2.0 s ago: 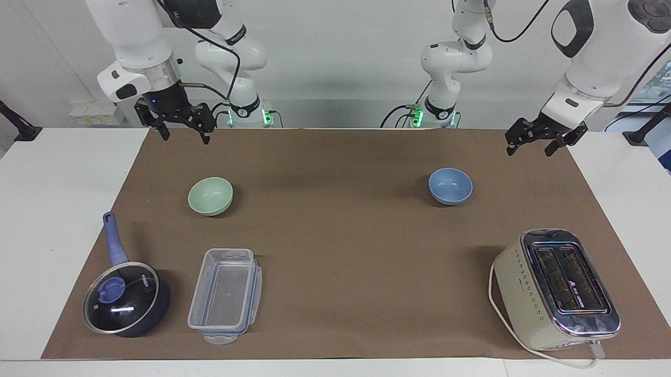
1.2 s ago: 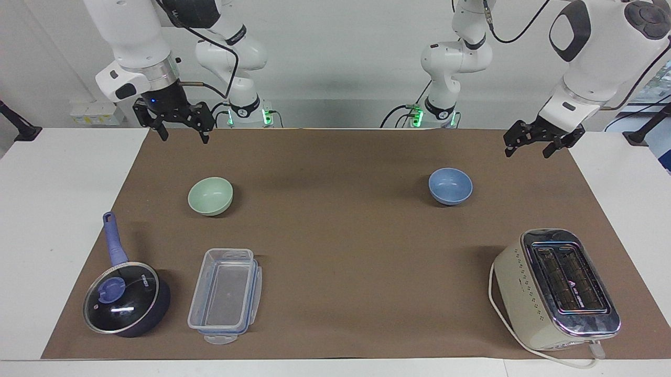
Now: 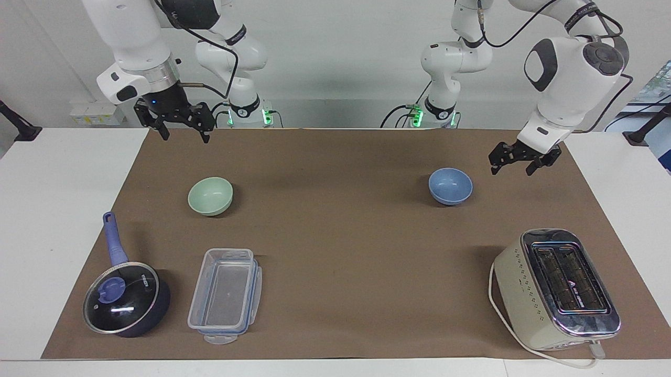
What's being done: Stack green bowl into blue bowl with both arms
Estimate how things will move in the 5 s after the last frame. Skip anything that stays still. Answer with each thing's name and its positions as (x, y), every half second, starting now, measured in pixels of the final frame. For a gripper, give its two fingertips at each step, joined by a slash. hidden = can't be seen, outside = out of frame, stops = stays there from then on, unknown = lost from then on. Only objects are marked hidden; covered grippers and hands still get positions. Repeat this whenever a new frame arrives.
blue bowl: (451, 186) (451, 186) (451, 186) (451, 186) (451, 188) (452, 193) (459, 189) (448, 185) (413, 185) (371, 188) (341, 186)
robot's left gripper: (493, 173)/(526, 173) (483, 182)/(513, 183) (468, 187)/(497, 187) (451, 192)/(478, 192) (457, 196)/(467, 196) (466, 196)/(468, 196) (476, 193)/(478, 193) (470, 189)/(472, 188) (433, 188)/(434, 188) (386, 193)/(388, 193) (359, 191)/(361, 191)
robot's right gripper: (168, 138)/(206, 140) (169, 138)/(206, 140) (169, 138)/(206, 141) (166, 138)/(203, 141) (166, 138)/(203, 141) (166, 138)/(203, 141) (166, 138)/(203, 141) (166, 138)/(203, 141) (164, 138)/(201, 141) (166, 143)/(202, 145) (172, 161)/(205, 162)

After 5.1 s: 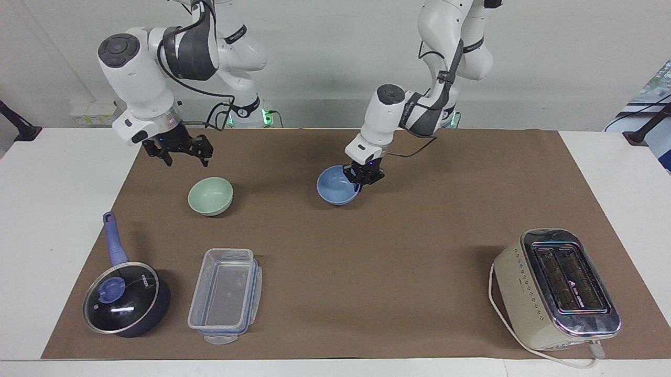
green bowl: (211, 196) (211, 196) (211, 196) (211, 196) (211, 196) (212, 195) (224, 190) (258, 181) (304, 177) (328, 179) (330, 179)
robot's left gripper: (355, 191)/(357, 191) (339, 195)/(355, 196) (364, 200)/(390, 199) (404, 211)/(432, 209) (458, 211)/(487, 211) (489, 184)/(520, 185) (505, 156)/(540, 156) (510, 146)/(546, 146) stops
robot's right gripper: (172, 164)/(205, 164) (177, 181)/(207, 181) (172, 193)/(201, 192) (176, 197)/(203, 196) (182, 198)/(200, 197) (190, 199)/(193, 199) (198, 192)/(199, 192) (235, 186)/(236, 186) (285, 180)/(286, 179) (307, 183)/(308, 182) (308, 182)/(309, 182)

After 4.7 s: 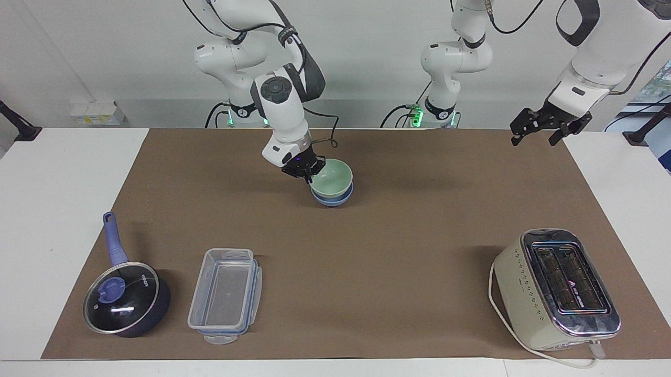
robot's right gripper: (308, 182)/(310, 182) (308, 183)/(309, 183) (313, 183)/(314, 183) (315, 185)/(316, 185) (314, 185)/(315, 185) (313, 185)/(314, 185) (312, 185)/(314, 185) (308, 186)/(316, 185) (286, 186)/(312, 183) (205, 181)/(238, 183) (154, 146)/(189, 152)

